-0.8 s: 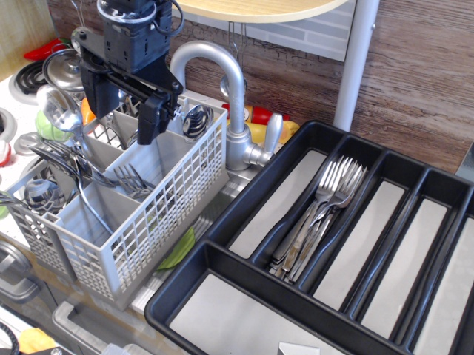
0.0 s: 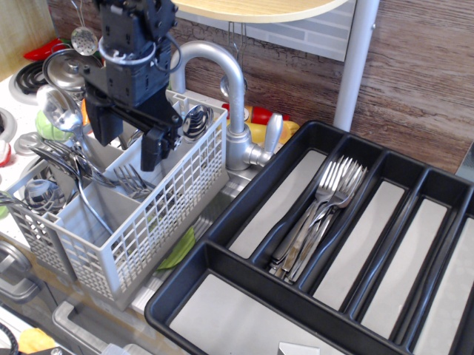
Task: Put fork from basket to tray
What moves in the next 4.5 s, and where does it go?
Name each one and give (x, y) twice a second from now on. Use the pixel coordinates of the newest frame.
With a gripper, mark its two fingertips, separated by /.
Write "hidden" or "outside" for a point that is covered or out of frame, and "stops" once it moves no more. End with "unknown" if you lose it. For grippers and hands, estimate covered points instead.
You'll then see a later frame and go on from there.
silver fork: (144, 203) (144, 203) (144, 203) (138, 180) (198, 141) (262, 132) (267, 197) (276, 189) (295, 189) (304, 197)
black robot gripper: (107, 143)/(150, 170) (109, 162)/(143, 194) (117, 179)/(133, 195) (129, 159)/(137, 163) (195, 117)/(204, 119) (265, 98)/(276, 97) (287, 145)/(297, 143) (293, 145)/(302, 142) (309, 145)/(318, 141) (316, 153)/(324, 149)

